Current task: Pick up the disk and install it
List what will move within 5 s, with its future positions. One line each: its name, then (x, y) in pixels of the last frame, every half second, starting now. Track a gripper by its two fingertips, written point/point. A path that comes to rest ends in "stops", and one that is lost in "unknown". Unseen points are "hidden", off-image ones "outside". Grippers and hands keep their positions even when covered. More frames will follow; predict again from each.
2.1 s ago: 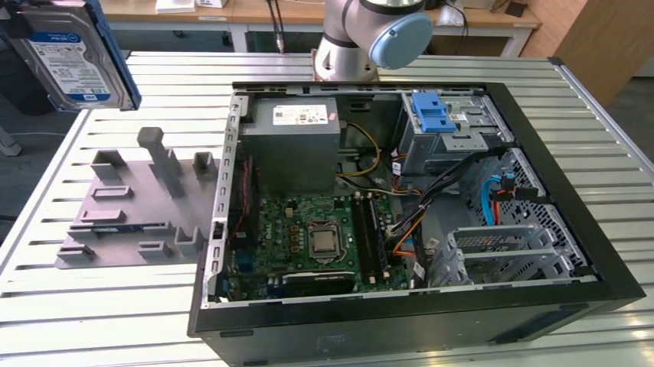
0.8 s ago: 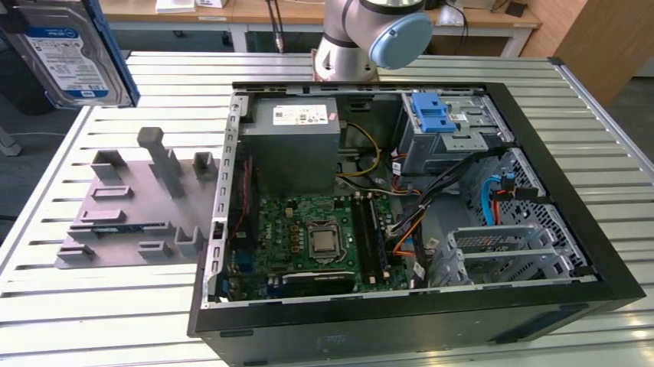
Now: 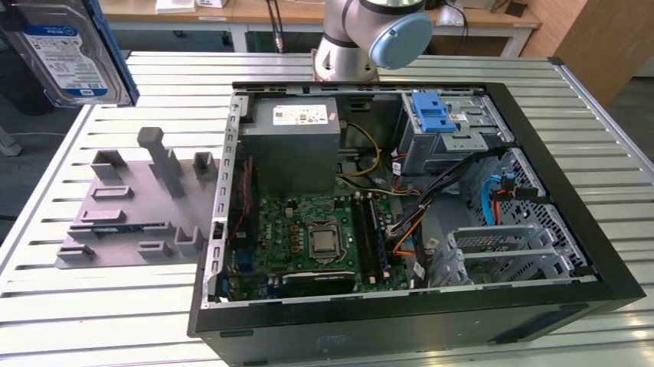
hard disk in blue caddy: (69, 51) (69, 50) (69, 49) (68, 49) (68, 47) (67, 46) (64, 43) (62, 39) (60, 36) (58, 33) (56, 29)
gripper: (35, 24)/(25, 35) (35, 23)/(24, 35) (35, 22)/(24, 34) (34, 21)/(23, 33) (33, 20)/(22, 32) (32, 19)/(21, 30) (30, 16)/(19, 27) (28, 11)/(16, 23) (25, 8)/(14, 19) (23, 4)/(12, 16) (21, 1)/(9, 13)

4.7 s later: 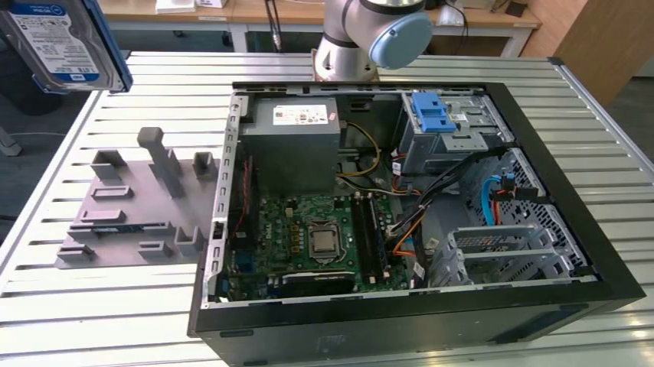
hard disk in blue caddy: (57, 32) (55, 28) (53, 24) (51, 20) stops
gripper: (22, 3)/(11, 14) outside/(9, 11) outside/(4, 5) outside stops

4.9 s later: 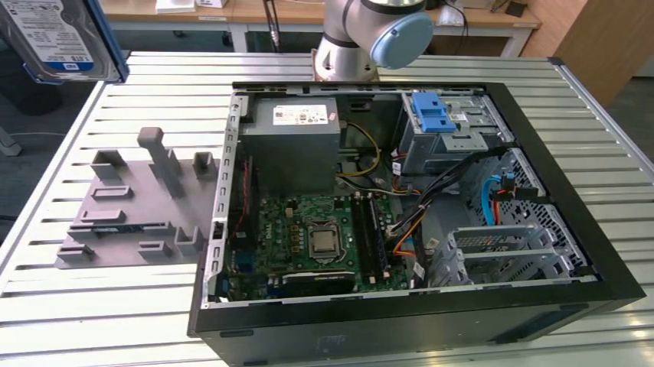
hard disk in blue caddy: (51, 18) (54, 18) (57, 18) (60, 18) (63, 18) (67, 18) (71, 18) (74, 18) (77, 18) (81, 18) (84, 18)

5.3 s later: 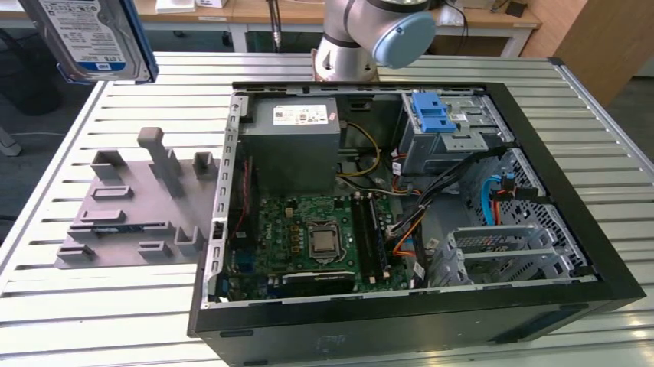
hard disk in blue caddy: (86, 18) (89, 18) (92, 18) (96, 18) (100, 18) (104, 18) (110, 18) (115, 18) (120, 19) stops
gripper: outside outside outside outside outside outside outside outside outside stops

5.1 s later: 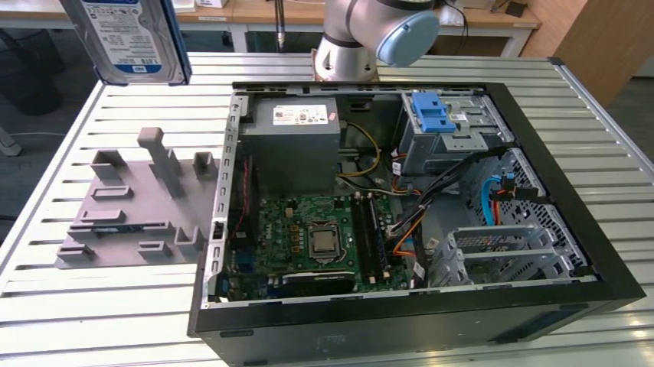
hard disk in blue caddy: (125, 21) (128, 22) (134, 22) (140, 22) (146, 22) (152, 22) (158, 22) (163, 22) (168, 22) (173, 22) (176, 22)
gripper: outside/(82, 2) outside/(86, 2) outside/(93, 3) outside/(99, 3) outside/(106, 3) outside/(112, 3) outside/(118, 3) outside/(124, 3) outside/(130, 3) outside/(135, 3) outside/(140, 3)

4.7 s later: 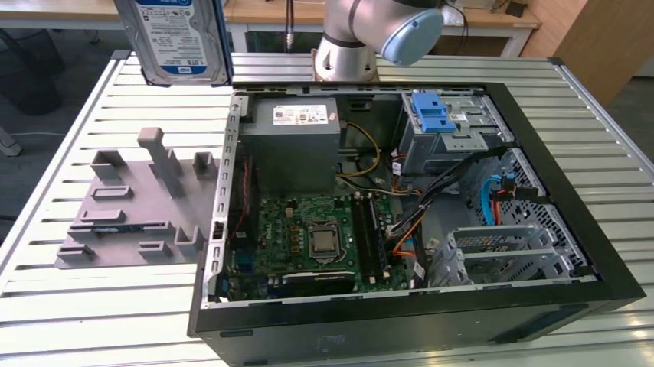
hard disk in blue caddy: (175, 22) (178, 22) (180, 22) (183, 22) (185, 22) (187, 22) stops
gripper: outside/(137, 3) outside/(143, 3) outside/(147, 3) outside/(148, 3) outside/(149, 3) outside/(150, 3) outside/(151, 3) stops

